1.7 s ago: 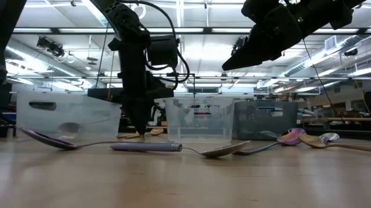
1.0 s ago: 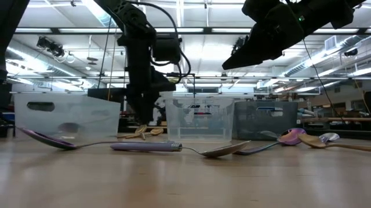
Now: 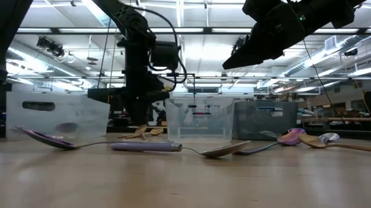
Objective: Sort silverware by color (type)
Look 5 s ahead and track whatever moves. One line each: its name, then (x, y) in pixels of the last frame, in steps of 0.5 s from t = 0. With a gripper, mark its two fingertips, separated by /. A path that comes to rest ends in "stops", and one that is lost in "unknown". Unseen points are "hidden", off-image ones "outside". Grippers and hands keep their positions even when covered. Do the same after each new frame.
gold spoon: (142, 132) (142, 132) (142, 132) (142, 132) (143, 126) (145, 119) (158, 85) (191, 63) (200, 58) (206, 52) (204, 46)
robot's left gripper: (136, 124)/(140, 125) (139, 119)/(143, 121) (141, 121)/(140, 121) (144, 131)/(142, 130) (138, 131)/(138, 131) (137, 111)/(137, 111) (150, 79)/(150, 79) (177, 59)/(177, 59) (191, 41)/(191, 42) (188, 44)/(187, 45) (173, 47)/(172, 48)
robot's right gripper: (224, 65)/(223, 67) (225, 65)/(223, 67) (225, 65)/(223, 67) (224, 64)/(223, 66) (224, 64)/(223, 66) (224, 64)/(223, 66) (202, 48)/(204, 52) (200, 50)/(205, 55) (201, 53)/(204, 57) (203, 57)/(204, 58) (199, 50)/(199, 51)

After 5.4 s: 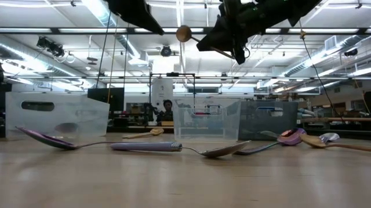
gold spoon: (202, 43) (203, 41) (204, 68) (204, 94) (205, 117) (207, 130) (209, 134) stops
gold spoon: (333, 144) (333, 144) (333, 144) (333, 144) (333, 144) (333, 144) (333, 144) (333, 144) (333, 144) (327, 138) (315, 126)
robot's left gripper: (164, 33)/(162, 33) (147, 62)/(144, 62) (133, 71)/(129, 70) (130, 63)/(126, 62) (128, 66)/(124, 65) (128, 66)/(124, 65) (127, 67)/(123, 66) (126, 70)/(122, 69) stops
robot's right gripper: (198, 47)/(198, 48) (199, 45)/(200, 47) (188, 76)/(189, 77) (194, 104)/(196, 105) (197, 108)/(199, 110) (192, 91)/(199, 96) (182, 57)/(186, 65) (251, 92)/(257, 97) (311, 112)/(320, 113) (353, 143)/(360, 141) (368, 157)/(369, 157)

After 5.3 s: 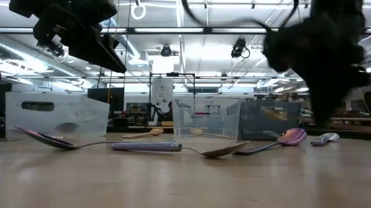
gold spoon: (308, 119) (223, 81) (195, 73) (198, 107) (202, 131) (202, 134) stops
robot's left gripper: (125, 71)/(121, 70) (127, 69)/(123, 68) (127, 69)/(123, 68) (125, 71)/(121, 70) (125, 72)/(121, 71) (125, 72)/(121, 71) (130, 73)/(128, 73) (138, 84)/(140, 83) (141, 108)/(143, 108) (140, 116)/(142, 117) (142, 126)/(145, 127)
robot's right gripper: (318, 124)/(319, 124) (215, 79)/(216, 80) (188, 69)/(189, 69) (201, 115)/(204, 117) (200, 118)/(206, 121) (198, 90)/(204, 95) (201, 61)/(206, 67) (207, 64)/(213, 70) (203, 75)/(210, 79) (190, 79)/(197, 83) (194, 88)/(199, 89)

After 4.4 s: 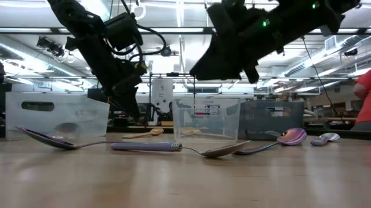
gold spoon: (141, 134) (141, 134) (141, 134) (141, 134) (141, 134) (142, 134) (143, 130) (147, 111) (158, 80) (171, 58) (172, 51)
robot's left gripper: (137, 117)/(139, 118) (144, 123)/(147, 123) (141, 131)/(144, 131) (142, 131)/(145, 131) (142, 132)/(145, 133) (140, 136)/(142, 137) (140, 137)/(141, 137) (145, 112)/(145, 112) (157, 81)/(158, 81) (171, 60)/(172, 60) (174, 51)/(174, 51)
robot's right gripper: (191, 74)/(198, 79) (194, 87)/(199, 89) (196, 91)/(201, 92) (196, 91)/(201, 92) (196, 91)/(201, 92) (196, 91)/(201, 92) (196, 91)/(201, 92) (196, 90)/(201, 91) (193, 69)/(199, 71) (193, 47)/(199, 50) (181, 34)/(191, 42)

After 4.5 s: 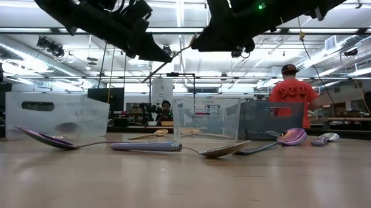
gold spoon: (171, 58) (172, 51) (173, 44) (174, 38) (184, 43) (195, 50) (209, 67) (213, 94) (206, 108) (211, 128) (212, 132)
robot's left gripper: (171, 60)/(172, 60) (174, 51)/(174, 51) (178, 34)/(179, 34) (179, 32)/(179, 31) (170, 52)/(174, 48) (156, 69)/(158, 66) (154, 73)/(157, 70) (155, 71)/(158, 68) (153, 74)/(156, 71) (152, 76)/(154, 74) (150, 78)/(152, 76)
robot's right gripper: (193, 47)/(199, 50) (181, 34)/(191, 42) (178, 20)/(187, 28) (179, 21)/(180, 22) (181, 39)/(181, 40) (192, 41)/(193, 41) (203, 60)/(203, 60) (202, 90)/(202, 90) (197, 105)/(197, 106) (199, 114)/(202, 118) (197, 92)/(201, 96)

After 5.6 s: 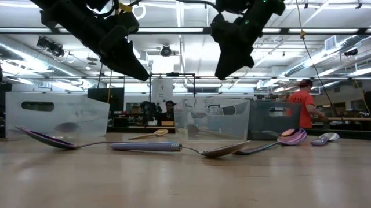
dark gray plastic bin: (269, 121) (269, 121) (269, 121) (272, 121) (281, 121) stops
robot's left gripper: (146, 79)/(149, 77) (146, 75)/(148, 73) (146, 72)/(148, 69) (145, 72)/(147, 70) (145, 73)/(146, 69) (134, 79)/(133, 71) (122, 94)/(120, 86) (115, 107)/(113, 101) (112, 111)/(112, 106) (116, 119)/(117, 116) (121, 131)/(123, 130)
robot's right gripper: (216, 75)/(219, 78) (232, 74)/(235, 77) (250, 100)/(254, 101) (277, 115)/(281, 117) (272, 101)/(276, 104) (232, 56)/(235, 61) (227, 36)/(230, 42) (220, 27)/(223, 34) (198, 47)/(201, 53) (193, 67)/(198, 70) (194, 69)/(199, 71)

